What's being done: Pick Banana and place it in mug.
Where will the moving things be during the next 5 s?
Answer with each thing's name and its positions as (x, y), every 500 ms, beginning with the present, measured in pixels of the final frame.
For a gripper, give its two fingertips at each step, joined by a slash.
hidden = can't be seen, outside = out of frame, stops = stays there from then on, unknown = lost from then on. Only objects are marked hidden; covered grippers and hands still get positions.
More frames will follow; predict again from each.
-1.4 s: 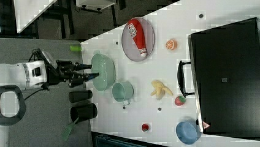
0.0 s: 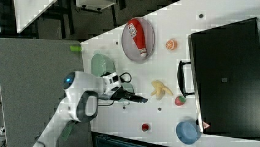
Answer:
yellow peeled toy banana: (160, 89) (160, 89) (161, 88) (161, 88) (153, 88) (136, 88) (100, 89) (100, 97) (103, 98) (106, 94) (111, 93)
black robot gripper: (145, 100)/(147, 100) (151, 85)/(153, 86) (156, 82)/(158, 83) (162, 84)/(164, 85) (157, 86)/(159, 87) (141, 87)/(143, 88) (107, 88)/(109, 89) (105, 97)/(107, 98) (107, 98)/(109, 99) (109, 94)/(111, 96) (106, 92)/(110, 93)

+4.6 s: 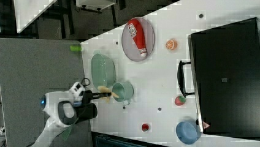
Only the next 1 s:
yellow peeled toy banana: (106, 93) (113, 93) (119, 92)
black robot gripper: (110, 93)/(111, 95) (104, 91)/(110, 93) (99, 88)/(109, 91)

